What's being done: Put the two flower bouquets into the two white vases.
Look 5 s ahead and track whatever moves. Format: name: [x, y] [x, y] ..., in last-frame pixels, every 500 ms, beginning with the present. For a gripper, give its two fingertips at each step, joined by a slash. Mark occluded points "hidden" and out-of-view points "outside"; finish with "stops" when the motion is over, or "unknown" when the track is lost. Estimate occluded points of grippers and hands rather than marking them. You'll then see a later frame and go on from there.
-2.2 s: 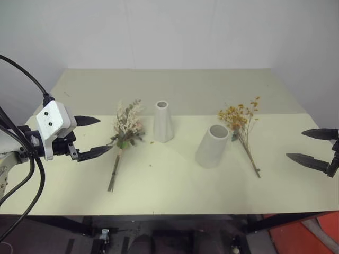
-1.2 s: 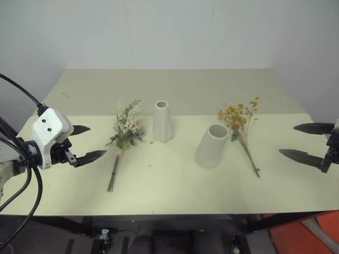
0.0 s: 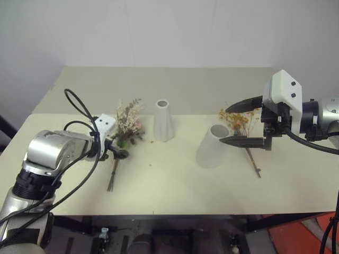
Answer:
pink and white flower bouquet: [124, 138] [127, 139] [122, 130] [103, 88] [94, 33] [115, 26] [136, 19] [148, 30] [151, 38] [154, 45] [157, 49]
left gripper: [117, 147]/[128, 154] [121, 151]/[128, 155] [114, 143]/[118, 145] [99, 106]/[103, 107] [97, 52]/[102, 52] [123, 42]/[128, 41] [149, 31]/[153, 31] [157, 44]/[162, 44] [159, 53]/[164, 54] [161, 63]/[165, 63] [163, 70]/[169, 72]
right gripper: [225, 111]/[219, 140] [226, 110]/[219, 139] [226, 110]/[219, 138] [228, 107]/[219, 134] [233, 105]/[221, 130] [241, 109]/[225, 132] [248, 113]/[229, 135] stops

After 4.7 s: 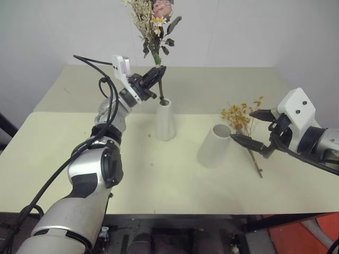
pink and white flower bouquet: [156, 47] [157, 50] [159, 54] [164, 60] [162, 62] [161, 63] [159, 63] stops
yellow flower bouquet: [244, 130] [244, 130] [244, 130] [244, 130] [244, 130] [244, 130] [243, 130] [241, 129] [251, 116] [280, 62] [283, 25]
left gripper: [162, 66]/[166, 67] [163, 72]/[171, 76] [164, 77]/[176, 86] [165, 86]/[179, 98] [147, 93]/[157, 111] [132, 103]/[140, 127] [159, 111]/[165, 137] [169, 115]/[175, 142] [171, 114]/[177, 141] [169, 113]/[177, 139] [172, 111]/[179, 138]
right gripper: [249, 114]/[230, 135] [249, 116]/[230, 136] [249, 117]/[230, 137] [249, 118]/[230, 138] [256, 115]/[235, 134] [270, 111]/[248, 126] [266, 130]/[249, 139] [255, 133]/[240, 139] [251, 128]/[247, 130] [272, 84]/[269, 86] [274, 33]/[270, 33]

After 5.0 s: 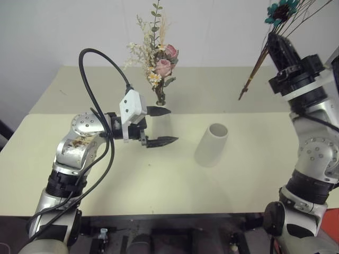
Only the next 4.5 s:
yellow flower bouquet: [283, 25] [271, 42] [259, 58] [247, 74] [232, 88] [230, 94] [228, 101] [227, 105] stops
left gripper: [172, 111]/[179, 138] [171, 111]/[179, 137] [171, 110]/[179, 137] [171, 110]/[179, 136] [165, 110]/[174, 136] [137, 111]/[149, 136] [110, 112]/[124, 136] [88, 113]/[104, 137] [91, 114]/[105, 138] [93, 114]/[108, 139]
right gripper: [274, 33]/[270, 33] [253, 60]/[249, 60] [243, 77]/[237, 79] [234, 95]/[224, 98] [236, 108]/[219, 115] [268, 116]/[252, 130] [299, 125]/[285, 145] [322, 131]/[308, 156] [325, 133]/[311, 157] [325, 136]/[313, 161]

